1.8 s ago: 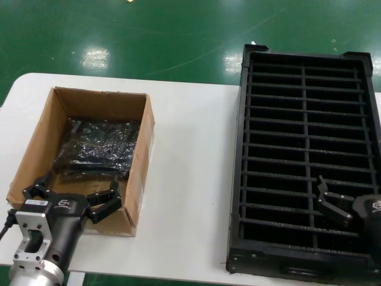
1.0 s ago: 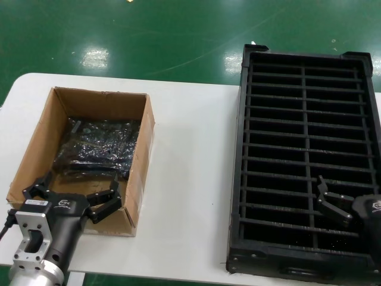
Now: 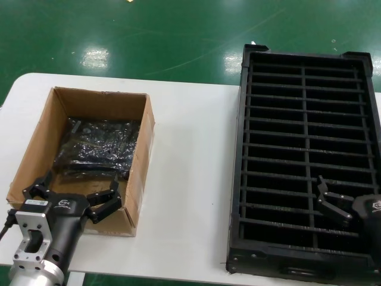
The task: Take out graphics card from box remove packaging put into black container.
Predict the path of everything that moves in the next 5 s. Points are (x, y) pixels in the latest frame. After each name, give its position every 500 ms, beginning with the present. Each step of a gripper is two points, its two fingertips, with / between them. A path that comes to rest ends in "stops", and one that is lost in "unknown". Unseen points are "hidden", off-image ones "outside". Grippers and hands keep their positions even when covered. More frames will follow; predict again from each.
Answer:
robot's left gripper: (52, 174)/(115, 178) (52, 174)/(115, 178) (46, 160)/(110, 164) (23, 113)/(90, 133) (42, 92)/(79, 137) (79, 107)/(91, 156) (80, 122)/(83, 171) (82, 106)/(90, 154) (84, 104)/(92, 146) (85, 118)/(88, 143) (80, 121)/(82, 133)

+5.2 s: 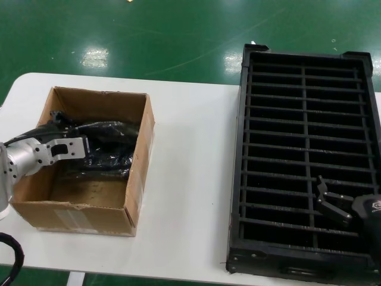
translucent antistatic bag: (101, 145) (94, 116) (88, 87) (73, 66) (55, 46) (76, 53) (96, 57) (104, 61) (111, 65) (118, 70) (127, 82)
graphics card: (99, 148) (92, 119) (84, 91) (67, 69) (49, 49) (70, 56) (91, 60) (99, 64) (106, 69) (113, 74) (123, 87)
robot's left gripper: (79, 123)/(80, 130) (74, 102)/(75, 105) (54, 68)/(56, 71) (12, 15)/(15, 18) (2, 12)/(6, 16) (31, 24)/(35, 27) (55, 27)/(59, 30) (71, 27)/(74, 30) (78, 35)/(81, 37) (79, 44)/(83, 46) (94, 56)/(97, 59)
robot's right gripper: (321, 178)/outside (321, 178)/outside (321, 178)/outside (321, 178)/outside (314, 170)/(377, 162) (265, 130)/(323, 111) (192, 127)/(243, 93) (153, 123)/(192, 90) (145, 112)/(170, 90) (148, 104)/(156, 97) (142, 103)/(145, 101)

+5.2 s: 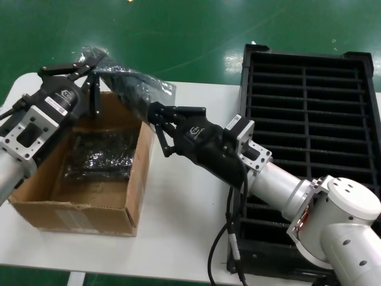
translucent antistatic bag: (131, 86) (132, 88) (139, 95) (140, 100) (134, 100) (131, 100) (129, 101) (130, 103) (127, 102) (119, 100) (106, 86)
graphics card: (127, 91) (128, 95) (132, 102) (133, 106) (129, 105) (126, 106) (125, 107) (125, 109) (124, 108) (123, 106) (141, 96)
robot's left gripper: (100, 57)/(103, 60) (105, 60)/(108, 62) (112, 68)/(116, 71) (108, 71)/(111, 74) (102, 74)/(105, 77) (103, 74)/(106, 77) (100, 75)/(103, 78) (98, 78)/(101, 81) (95, 76)/(98, 79) (90, 77)/(93, 80) (75, 70)/(78, 72)
robot's right gripper: (141, 105)/(144, 102) (141, 108)/(145, 103) (136, 114)/(150, 101) (138, 111)/(151, 99) (140, 106)/(146, 101) (137, 106)/(143, 101) (134, 110)/(144, 100) (137, 108)/(150, 96) (141, 104)/(147, 98) (140, 105)/(145, 100) (145, 104)/(150, 99)

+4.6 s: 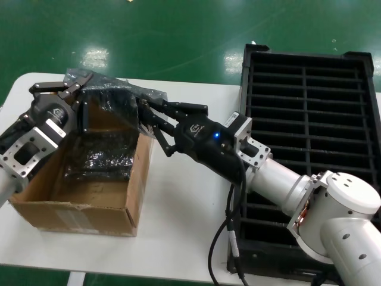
translucent antistatic bag: (117, 99) (102, 82) (102, 50) (127, 39) (163, 67) (195, 104) (207, 117) (208, 106) (221, 110) (204, 120) (204, 120)
graphics card: (123, 105) (147, 93) (194, 64) (266, 37) (307, 38) (317, 53) (307, 75) (293, 91) (292, 96) (292, 108) (291, 117)
robot's left gripper: (87, 76)/(90, 79) (66, 66)/(69, 69) (50, 58)/(54, 60) (104, 53)/(107, 53) (160, 97)/(162, 97) (190, 139)/(193, 138) (205, 139)/(207, 138) (213, 123)/(215, 121) (207, 80)/(222, 74) (197, 43)/(232, 30) (142, 81)/(183, 71)
robot's right gripper: (140, 105)/(146, 100) (155, 102)/(160, 97) (226, 70)/(232, 64) (288, 34)/(295, 27) (339, 38)/(346, 31) (315, 51)/(321, 44) (299, 75)/(303, 68) (293, 91)/(296, 84) (292, 95)/(296, 88) (286, 103)/(290, 96) (286, 120)/(289, 113)

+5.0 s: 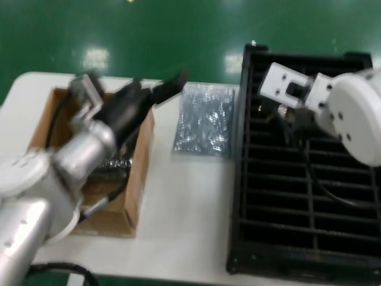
graphics card: (291, 117) (289, 121) (288, 124) (288, 126) (289, 129) (290, 132) (291, 134) (292, 137) (291, 136) (288, 130) (285, 122)
black slotted container: (308, 163) (308, 163) (309, 163) (309, 161) (310, 160) (310, 160) (310, 160) (310, 160) (310, 159) (308, 157) (306, 154)
robot's left gripper: (142, 81)/(183, 71) (77, 62)/(134, 56) (53, 41)/(123, 47) (56, 39)/(128, 50) (64, 35)/(136, 47) (68, 30)/(139, 42) (67, 33)/(139, 47) (71, 34)/(144, 47) (73, 34)/(145, 48) (73, 36)/(145, 50) (74, 40)/(145, 54)
robot's right gripper: (286, 120)/(289, 113) (283, 120)/(286, 113) (278, 119)/(280, 112) (277, 122)/(280, 115) (282, 128)/(284, 121) (283, 132)/(285, 125) (284, 134)/(287, 127) (286, 138)/(288, 131) (286, 142)/(288, 135) (276, 125)/(279, 119) (270, 115)/(271, 109)

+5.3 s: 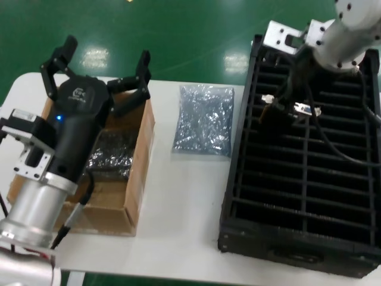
graphics card: (283, 115) (275, 108) (275, 109) (276, 112) (275, 114) (273, 117) stops
black slotted container: (306, 154) (300, 149) stops
robot's left gripper: (75, 42)/(145, 56) (75, 44)/(145, 58) (75, 45)/(145, 59) (77, 46)/(146, 61) (76, 47)/(146, 62) (77, 46)/(147, 61) (44, 33)/(118, 46) (22, 37)/(98, 46) (39, 73)/(108, 81) (48, 106)/(114, 113) (51, 136)/(115, 142)
robot's right gripper: (273, 106)/(275, 100) (266, 95)/(268, 89) (273, 98)/(274, 92) (264, 105)/(265, 99) (259, 108)/(260, 100) (258, 98)/(263, 80) (249, 60)/(263, 23) (216, 74)/(240, 25) (180, 116)/(214, 71) (181, 133)/(224, 98) (219, 145)/(271, 122)

